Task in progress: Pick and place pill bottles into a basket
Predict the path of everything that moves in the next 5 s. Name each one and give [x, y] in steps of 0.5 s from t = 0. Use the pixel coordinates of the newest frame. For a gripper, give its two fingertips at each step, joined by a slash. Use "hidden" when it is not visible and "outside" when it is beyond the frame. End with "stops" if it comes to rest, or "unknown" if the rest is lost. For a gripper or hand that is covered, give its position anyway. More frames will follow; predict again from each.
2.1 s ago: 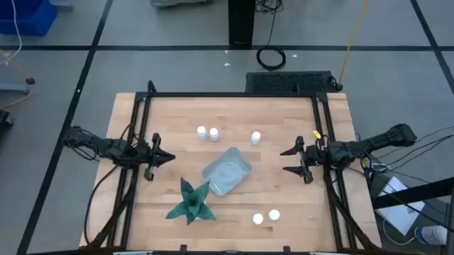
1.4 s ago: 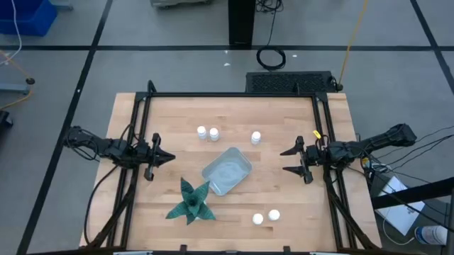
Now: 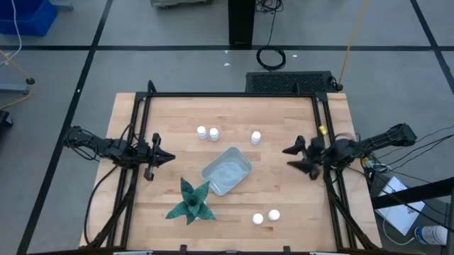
robot's right gripper: [288, 162]/[283, 152] [356, 112]/[338, 110] [328, 101]/[319, 106] [287, 117]/[284, 122] [265, 161]/[263, 157] [287, 225]/[283, 210] [278, 227]/[275, 212] [274, 227]/[271, 211] [277, 228]/[274, 213] [278, 228]/[274, 213] [276, 225]/[274, 214]

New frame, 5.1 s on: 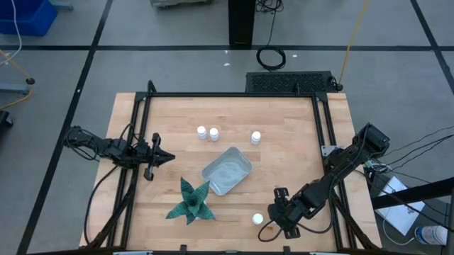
white pill bottle: hidden [272, 215] [261, 199] [242, 177] [223, 154] [225, 156] hidden hidden hidden hidden hidden
robot's right gripper: [276, 225]/[274, 214] [272, 219]/[271, 210] [261, 201]/[260, 193] [243, 163]/[244, 155] [221, 148]/[223, 141] [223, 161]/[225, 154] [225, 161]/[226, 154] [227, 163]/[228, 156] [225, 156]/[227, 149] [225, 159]/[227, 152] [226, 161]/[228, 153]

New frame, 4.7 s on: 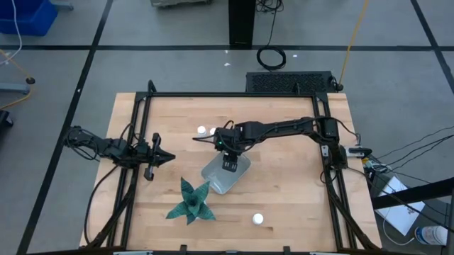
robot's right gripper: [225, 160]/[227, 153] [226, 162]/[229, 152] [227, 159]/[230, 148] [229, 142]/[232, 132] [240, 162]/[241, 149] [240, 203]/[239, 186] [241, 227]/[238, 210] [248, 218]/[248, 201] [253, 229]/[252, 213] [260, 226]/[259, 211] [257, 228]/[255, 212]

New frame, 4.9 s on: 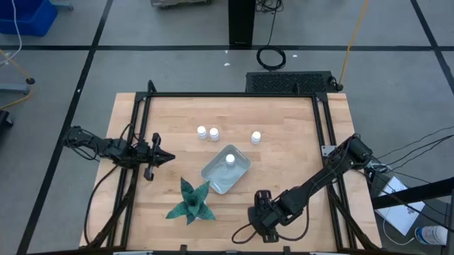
white pill bottle: hidden hidden hidden hidden [250, 187] [244, 163] [238, 163] stops
robot's right gripper: [258, 228]/[256, 212] [257, 227]/[256, 211] [256, 224]/[256, 214] [255, 222]/[255, 213] [248, 188]/[249, 180] [248, 158]/[250, 151] [238, 165]/[240, 158] [235, 168]/[237, 161] [238, 165]/[240, 158] [238, 166]/[239, 159] [237, 168]/[238, 161]

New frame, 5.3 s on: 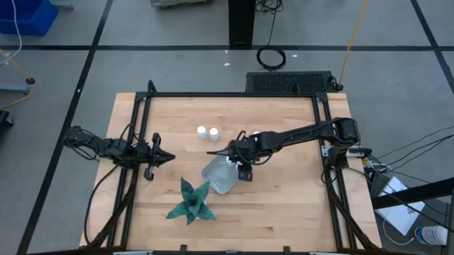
robot's right gripper: [238, 169]/[239, 160] [238, 169]/[239, 158] [236, 158]/[239, 147] [245, 143]/[249, 132] [248, 127]/[253, 116] [252, 112]/[258, 103] [249, 115]/[255, 107] [252, 128]/[257, 120] [252, 135]/[258, 127] stops

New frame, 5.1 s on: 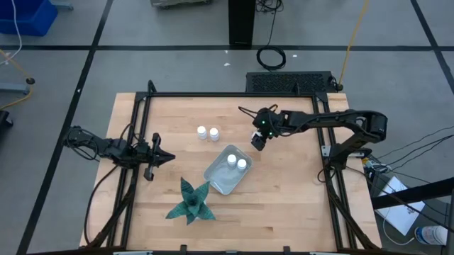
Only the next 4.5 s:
white pill bottle: [255, 138] [255, 138] [255, 138] [255, 137] [251, 132] [260, 122] [278, 125] [258, 145] [231, 155] [228, 162]
robot's right gripper: [251, 138]/[257, 130] [251, 138]/[257, 130] [251, 139]/[257, 132] [252, 137]/[255, 133] [248, 133]/[252, 128] [256, 118]/[258, 114] [294, 121]/[290, 116] [265, 147]/[262, 141] [230, 154]/[232, 147] [226, 161]/[229, 155]

